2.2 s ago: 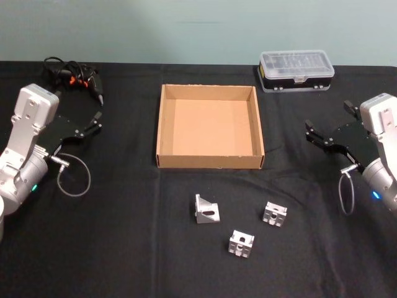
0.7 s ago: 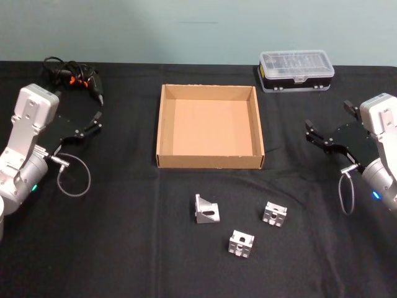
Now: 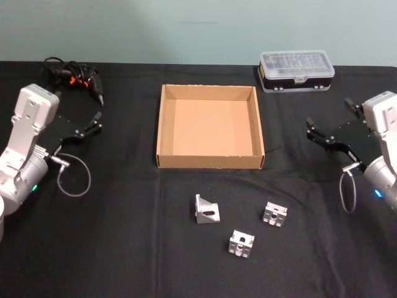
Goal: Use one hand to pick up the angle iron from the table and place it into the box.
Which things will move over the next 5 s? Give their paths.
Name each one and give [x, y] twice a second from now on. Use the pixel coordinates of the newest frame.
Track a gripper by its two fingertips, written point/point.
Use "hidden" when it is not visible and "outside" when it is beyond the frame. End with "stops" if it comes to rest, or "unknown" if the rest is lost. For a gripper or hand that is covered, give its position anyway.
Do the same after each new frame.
silver metal angle bracket: [275, 214] [275, 214] [275, 214] [275, 214] [275, 214] [275, 214] [275, 214] [275, 214] [275, 214] [274, 214] [275, 204]
robot's right gripper: [309, 122]/[346, 103] [299, 137]/[332, 113] [279, 218]/[299, 180] [274, 229]/[294, 193] [267, 234]/[288, 201] [264, 233]/[285, 201] [260, 231]/[281, 198] [258, 232]/[279, 200] [260, 228]/[277, 202] [266, 220]/[273, 210] [268, 217]/[272, 212]

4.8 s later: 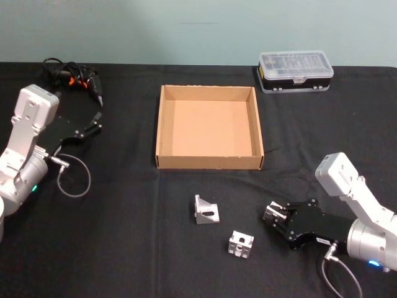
silver metal angle bracket: [275, 213] [275, 191] [267, 123] [233, 103] [213, 99] [209, 107] [211, 119] stops
robot's right gripper: [268, 218]/[272, 212] [268, 196]/[272, 191] [259, 126]/[264, 121] [226, 103]/[231, 99] [208, 103]/[212, 99] [205, 111]/[210, 107] [203, 112]/[211, 105] [197, 116]/[216, 101] [194, 115]/[219, 94] [206, 99]/[233, 77] [230, 163]/[251, 131]

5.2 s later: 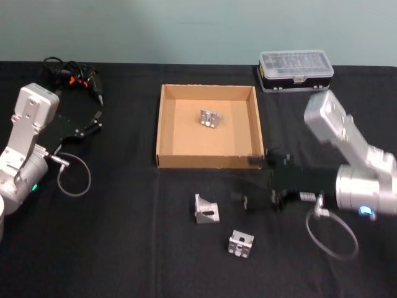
silver metal angle bracket: [241, 244] [241, 244] [241, 244] [241, 244] [241, 244] [241, 244] [241, 242] [241, 226] [240, 195] [238, 140] [236, 114]
robot's right gripper: [235, 199]/[250, 162] [239, 246]/[250, 204] [240, 260]/[251, 218] [237, 267]/[248, 226] [235, 266]/[246, 225] [236, 258]/[243, 232] [241, 248]/[242, 242] [242, 245]/[243, 241] [240, 200]/[242, 196] [238, 140]/[240, 136] [233, 113]/[236, 109]

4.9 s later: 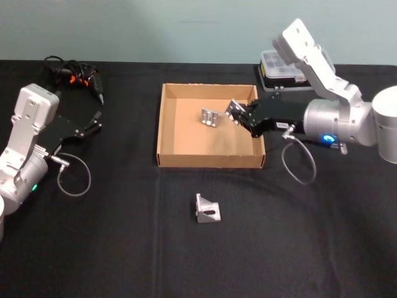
silver metal angle bracket: [236, 112] [234, 118] [231, 124] [231, 130] [231, 135] stops
robot's right gripper: [235, 115]/[238, 112] [230, 117]/[232, 114] [229, 126]/[231, 123] [227, 128]/[230, 126] [222, 131]/[232, 122] [217, 135]/[236, 116] [206, 131]/[227, 104] [199, 195]/[210, 157] [200, 223]/[206, 182] [197, 233]/[201, 193] [193, 229]/[199, 191]

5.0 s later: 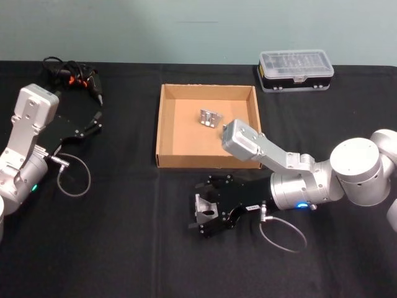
silver metal angle bracket: [207, 210] [206, 209] [205, 209] [205, 209] [205, 206] [204, 190] [201, 160] [199, 129] [197, 121] [196, 127] [196, 133]
robot's right gripper: [193, 229]/[199, 191] [189, 231]/[195, 194] [189, 228]/[194, 197] [190, 221]/[193, 203] [190, 221]/[193, 203] [187, 205]/[190, 186] [178, 156]/[185, 139] [181, 125]/[190, 112] [183, 130]/[192, 117] [182, 134]/[191, 122] [180, 135]/[192, 119]

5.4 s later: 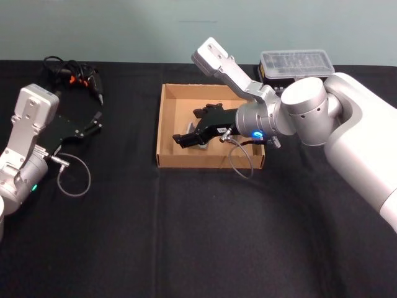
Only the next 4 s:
robot's right gripper: [177, 140]/[196, 115] [172, 130]/[192, 104] [206, 119]/[232, 90] [221, 126]/[250, 98] stops

